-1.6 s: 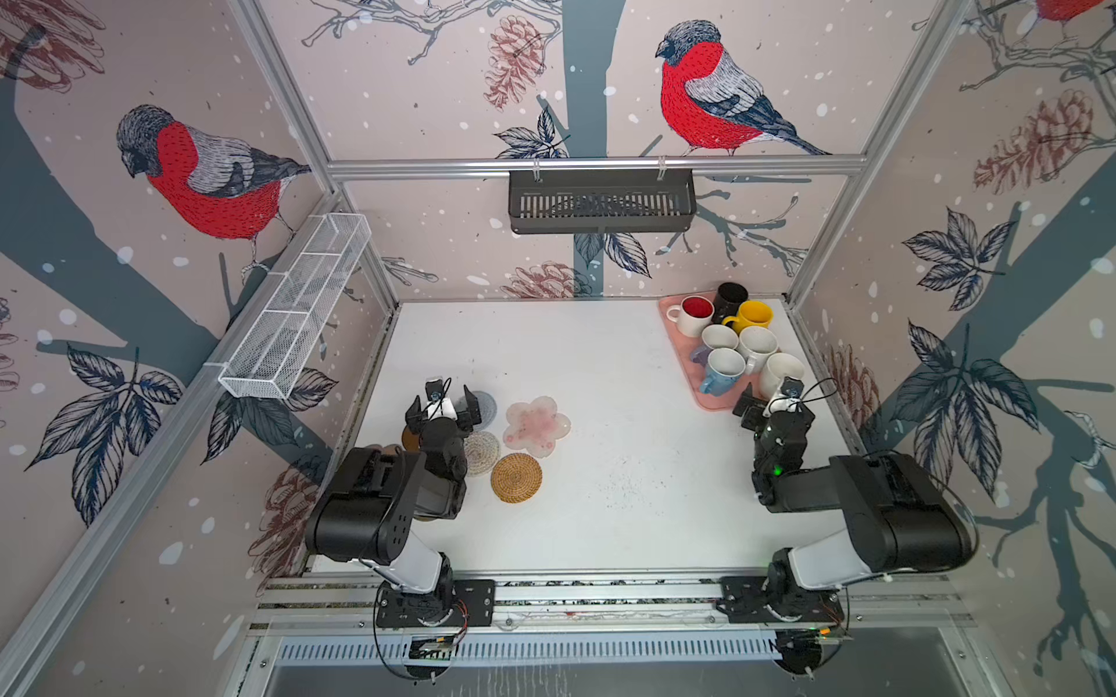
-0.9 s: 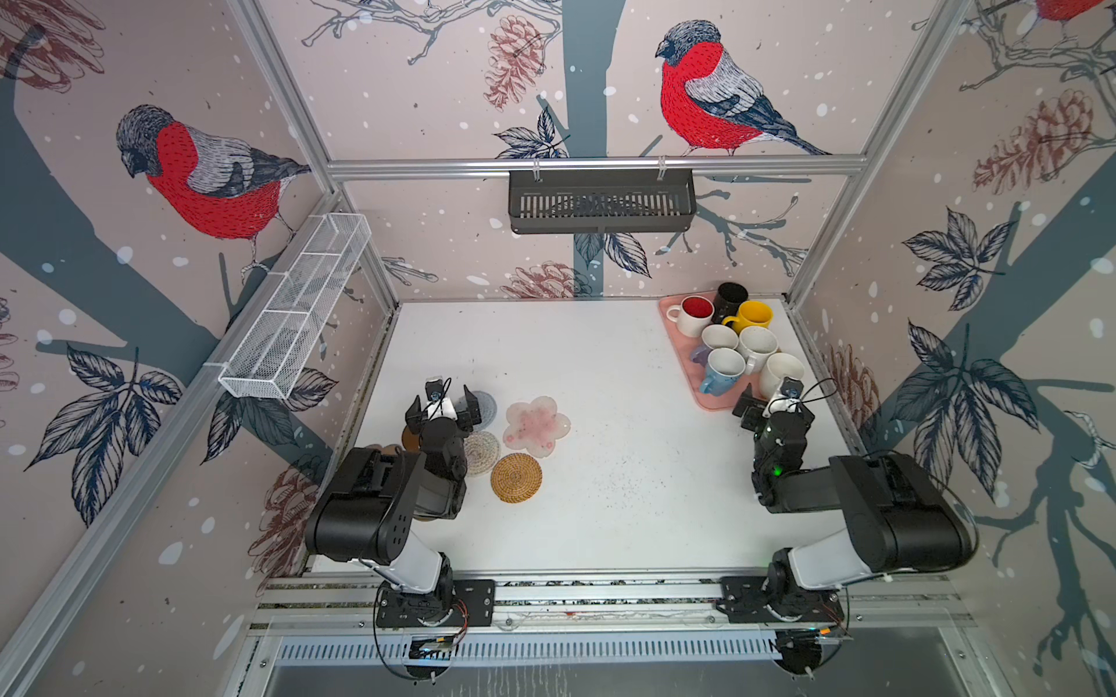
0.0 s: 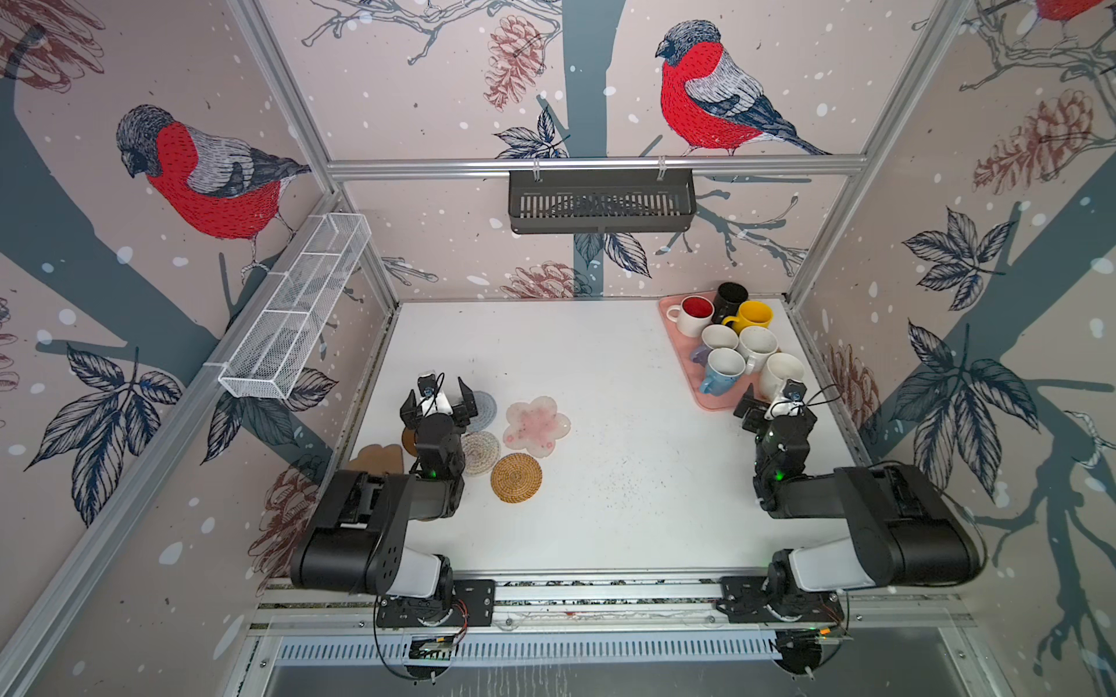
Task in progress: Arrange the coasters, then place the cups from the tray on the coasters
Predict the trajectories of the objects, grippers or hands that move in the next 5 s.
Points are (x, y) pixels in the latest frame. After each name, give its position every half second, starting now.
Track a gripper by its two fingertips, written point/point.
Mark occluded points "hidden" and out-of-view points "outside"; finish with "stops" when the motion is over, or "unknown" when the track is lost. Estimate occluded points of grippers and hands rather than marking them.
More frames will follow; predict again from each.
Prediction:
blue-grey round coaster: (474, 409) (474, 409) (474, 409) (474, 409) (474, 409) (474, 409) (474, 409) (476, 405) (492, 378) (534, 343) (555, 343)
left gripper: (413, 389)/(459, 376) (434, 390)/(470, 382) (455, 391)/(481, 388) (470, 390)/(492, 390) (465, 400)/(492, 397) (460, 410)/(492, 404) (457, 417)/(493, 408) (461, 414)/(497, 403) (478, 388)/(514, 377) (521, 351)/(552, 345) (542, 348)/(572, 343)
right gripper: (752, 385)/(802, 396) (719, 395)/(753, 418) (686, 405)/(703, 440) (674, 409)/(679, 453) (665, 409)/(672, 450) (657, 409)/(665, 448) stops

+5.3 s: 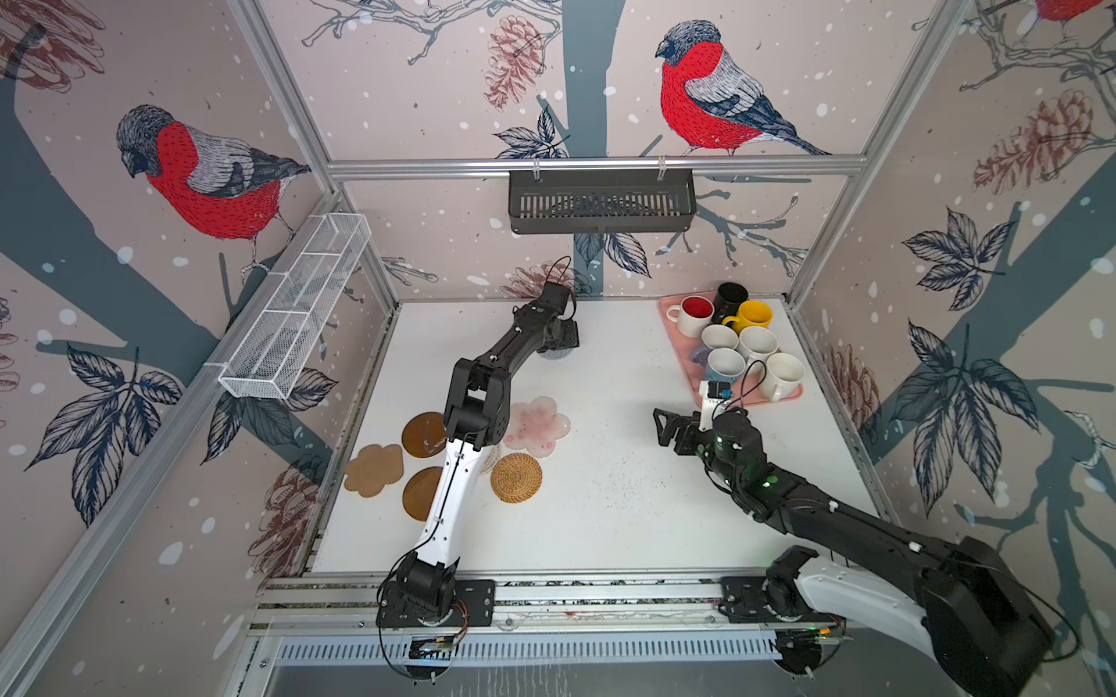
beige braided round coaster: (474, 453) (474, 453) (474, 453) hidden hidden (474, 453) (476, 452) (482, 419) (498, 371) (505, 354) (506, 352)
left gripper: (542, 350)/(575, 345) (558, 326)/(588, 324) (546, 376)/(560, 362) (517, 422)/(535, 409) (489, 468)/(511, 456) (475, 475)/(499, 462) (474, 466)/(500, 453) (478, 430)/(506, 418) (493, 384)/(523, 372) (500, 365)/(531, 354) (505, 353)/(535, 344)
right gripper: (654, 409)/(661, 444) (645, 404)/(654, 441) (626, 415)/(636, 451) (618, 428)/(632, 464) (610, 442)/(629, 477) (600, 447)/(619, 481) (590, 442)/(608, 474) (586, 428)/(604, 458) (589, 418)/(606, 448) stops

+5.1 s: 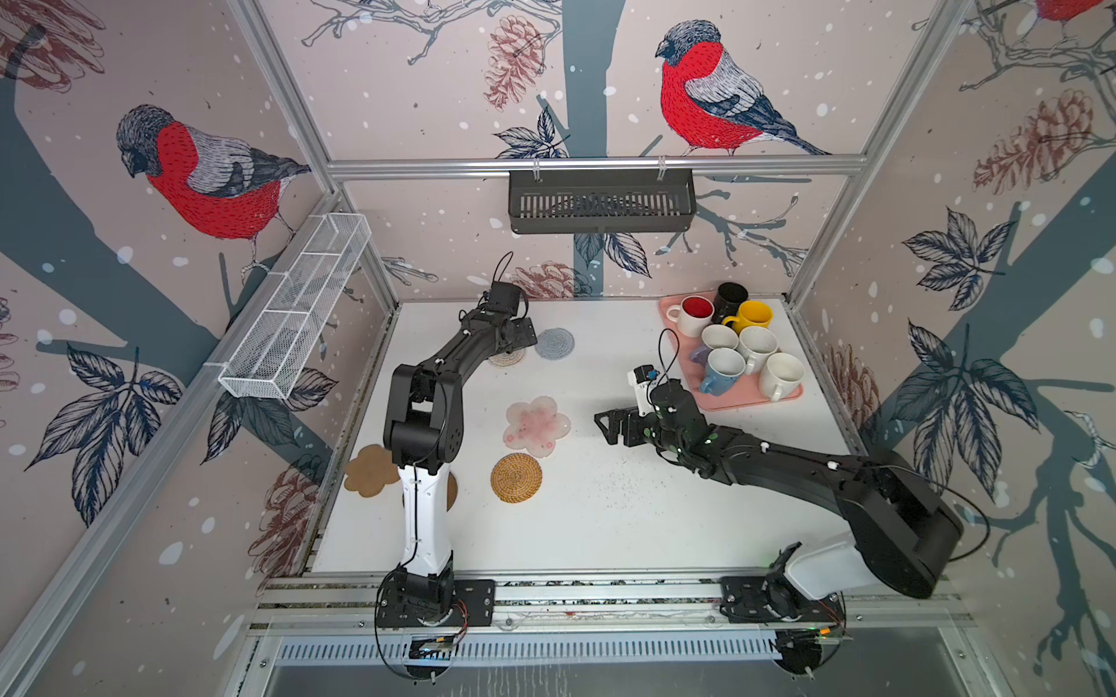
pink flower-shaped coaster: (535, 425) (535, 425) (535, 425) (535, 425) (536, 423) (542, 409) (558, 390) stops
left gripper: (506, 350)/(535, 342) (495, 371)/(520, 360) (474, 399)/(496, 388) (459, 415)/(481, 404) (462, 416)/(485, 404) (464, 416)/(488, 403) (466, 418)/(492, 404) (466, 418)/(492, 404) (470, 418)/(495, 406) (468, 404)/(487, 398) (446, 415)/(470, 407)
right gripper: (595, 415)/(610, 444) (583, 428)/(599, 457) (543, 425)/(556, 453) (514, 429)/(528, 455) (516, 429)/(528, 455) (523, 411)/(534, 437) (539, 389)/(548, 415) (537, 383)/(544, 408) (537, 380)/(546, 405) (552, 360)/(561, 388) (602, 391)/(617, 426)

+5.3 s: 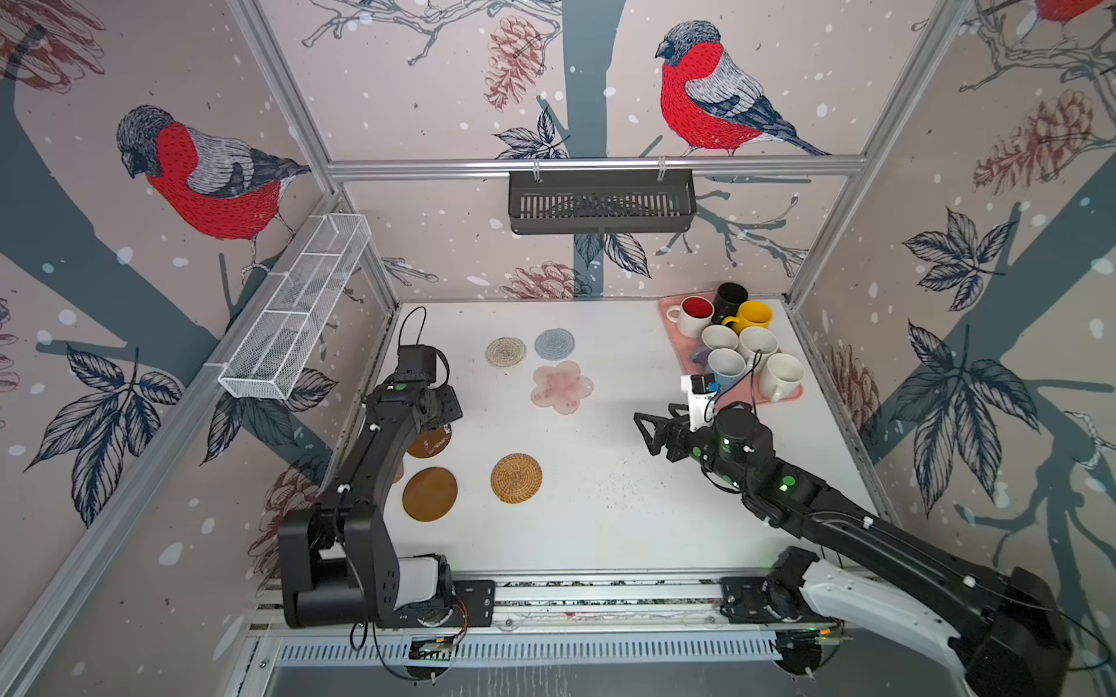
left gripper: (432, 425)/(460, 415) (424, 434)/(453, 420) (415, 441)/(443, 423) (410, 432)/(441, 416) (406, 426)/(440, 410) (409, 429)/(442, 415) (413, 433)/(445, 418) (416, 434)/(448, 420) (404, 426)/(433, 412) (401, 433)/(430, 418) (399, 442)/(428, 425)

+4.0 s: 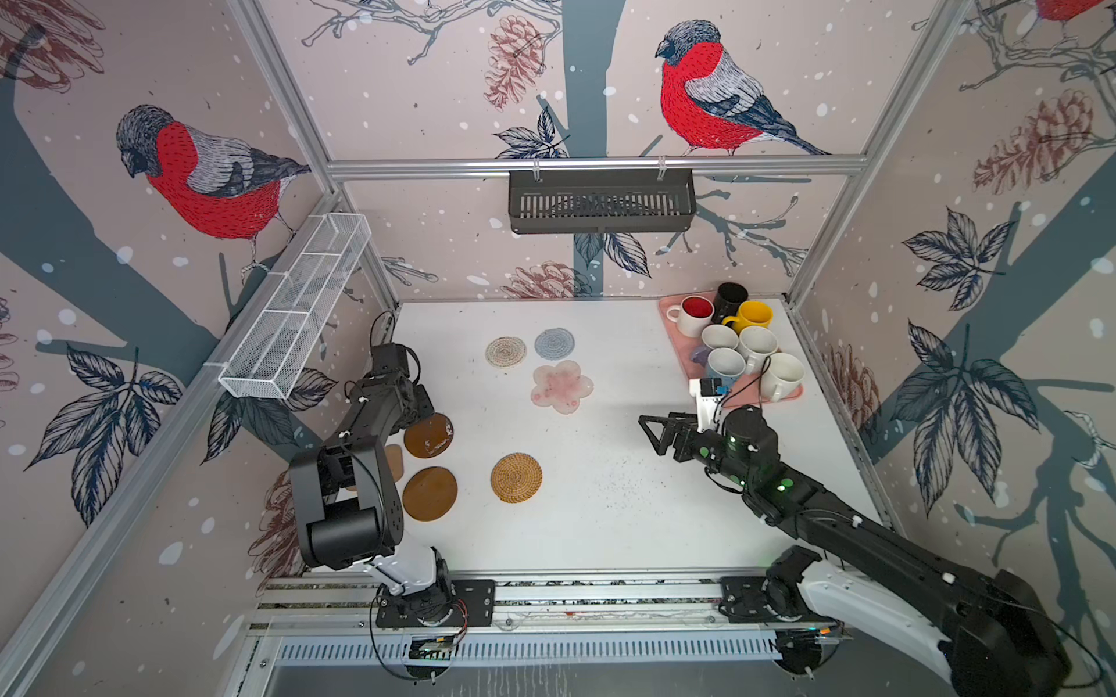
glossy dark brown round coaster: (427, 436) (429, 434) (431, 433) (432, 432) (445, 426) (461, 416) (484, 404) (498, 398) stops
left gripper: (403, 425)/(432, 411) (401, 434)/(430, 418) (399, 443)/(428, 425) (398, 451)/(425, 432) (404, 448)/(434, 426) (417, 439)/(449, 416) (436, 422)/(469, 401) (446, 404)/(481, 383) (449, 385)/(483, 365) (456, 359)/(476, 353) (453, 391)/(474, 382)
right gripper: (638, 416)/(661, 455) (639, 416)/(661, 454) (639, 415)/(661, 454) (640, 415)/(661, 453) (640, 415)/(661, 453) (641, 415)/(662, 453) (643, 415)/(663, 453) (643, 414)/(663, 452) (629, 417)/(648, 454) (557, 435)/(574, 466) (510, 470)/(526, 498)

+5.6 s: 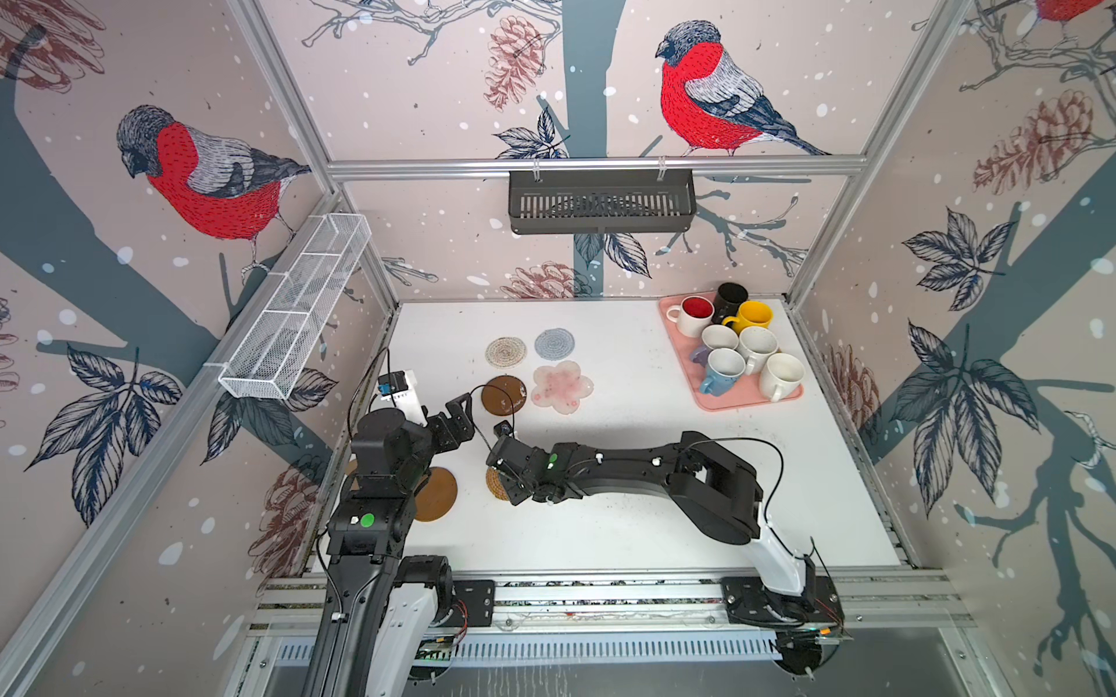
tan woven rattan coaster: (513, 477) (528, 458) (554, 440) (566, 435) (577, 437) stops
left gripper: (446, 408)/(471, 394) (446, 408)/(469, 394) (450, 408)/(473, 395) (453, 408)/(476, 396) (452, 407)/(476, 397) (447, 407)/(467, 398) (439, 431)/(463, 417) (431, 455)/(459, 436) (427, 483)/(457, 457) stops
right gripper: (499, 477)/(514, 505) (521, 453)/(532, 483) (546, 433)/(557, 462) (556, 428)/(566, 456) (561, 429)/(571, 458) (567, 416)/(579, 446) (596, 424)/(613, 457) (624, 432)/(647, 467) stops

